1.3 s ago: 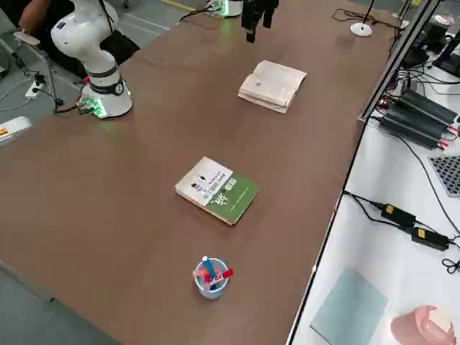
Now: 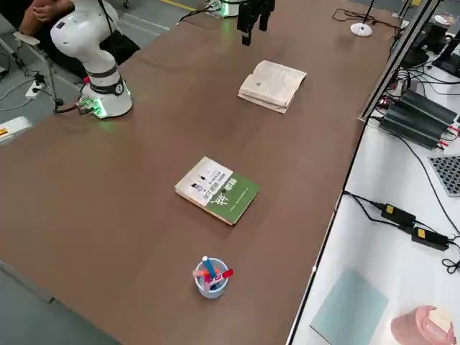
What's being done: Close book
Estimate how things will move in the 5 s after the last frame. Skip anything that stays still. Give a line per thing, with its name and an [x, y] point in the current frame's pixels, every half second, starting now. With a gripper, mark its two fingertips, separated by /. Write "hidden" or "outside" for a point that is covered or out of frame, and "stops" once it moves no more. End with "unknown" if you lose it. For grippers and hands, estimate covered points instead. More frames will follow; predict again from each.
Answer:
robot's left gripper: outside outside outside outside outside outside [303, 7]/[319, 6] [300, 21]/[316, 21] [298, 33]/[315, 33] [293, 45]/[309, 47] [292, 50]/[309, 52]
robot's right gripper: [246, 43]/[262, 30] [247, 43]/[262, 30] [246, 44]/[261, 31] [245, 45]/[261, 32] [246, 45]/[260, 33] [247, 46]/[257, 39] [249, 46]/[254, 43] [250, 46]/[253, 43] [252, 47]/[253, 46] [263, 61]/[263, 61] [264, 67]/[264, 67]

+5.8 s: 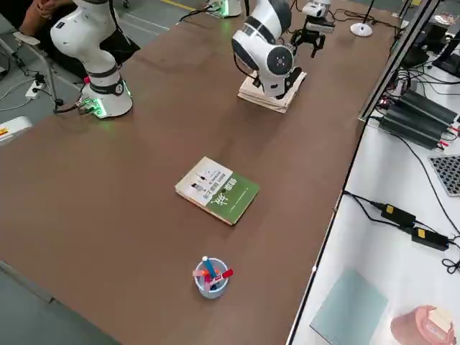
robot's left gripper: [295, 55]/[311, 57] [296, 57]/[312, 59] [295, 61]/[311, 63] [295, 62]/[311, 64] [294, 65]/[310, 67] [294, 68]/[309, 70] [292, 70]/[308, 72] stops
robot's right gripper: [263, 73]/[263, 73] [265, 76]/[265, 76] [268, 84]/[268, 83] [268, 87]/[268, 86] [268, 89]/[268, 89] [267, 91]/[267, 90] [267, 92]/[267, 91] [266, 92]/[266, 92] [265, 93]/[265, 93] [264, 94]/[264, 94] [263, 96]/[263, 96]

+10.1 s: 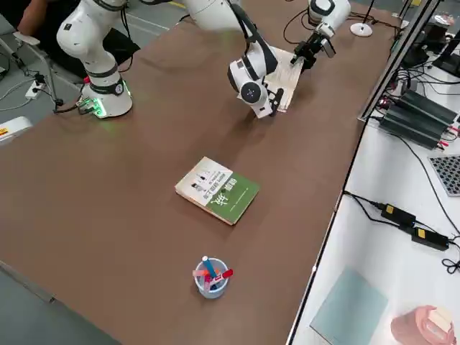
white paperback book: [272, 80] [272, 80] [272, 79] [272, 78] [273, 78] [273, 78] [273, 78] [272, 80] [270, 83] [269, 86] [267, 93]
robot's left gripper: [293, 63]/[299, 72] [294, 60]/[300, 69] [294, 57]/[299, 67] [294, 54]/[297, 63] [294, 52]/[297, 61] [292, 51]/[294, 60] [290, 50]/[292, 59] [288, 50]/[291, 59] [285, 53]/[288, 60] [283, 53]/[287, 60] [286, 52]/[291, 58]

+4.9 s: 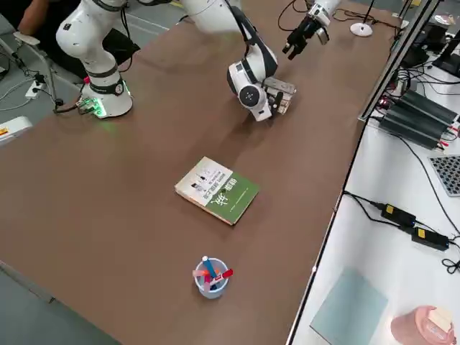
robot's left gripper: [285, 53]/[290, 59] [291, 48]/[300, 52] [297, 42]/[308, 44] [302, 36]/[315, 37] [308, 24]/[322, 22] [324, 6]/[337, 2] outside outside outside outside outside
robot's right gripper: [263, 100]/[263, 100] [264, 100]/[264, 100] [267, 96]/[267, 96] [263, 100]/[263, 99] [263, 102]/[263, 102] [261, 109]/[261, 108] [261, 122]/[261, 115] [262, 137]/[262, 120] [265, 140]/[266, 120] [269, 114]/[273, 96] [256, 89]/[265, 71]

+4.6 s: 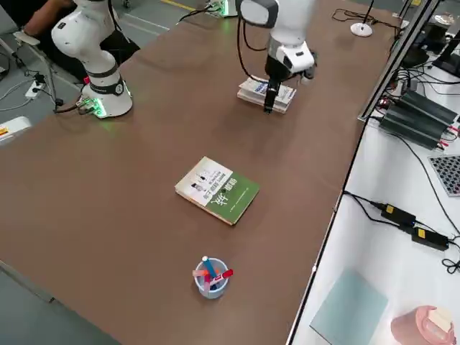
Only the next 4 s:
robot's right gripper: [267, 110]/[272, 92] [254, 83]/[263, 65] [245, 51]/[258, 35] [249, 39]/[263, 23] [250, 36]/[263, 22] [249, 39]/[263, 26] [248, 41]/[263, 27] stops

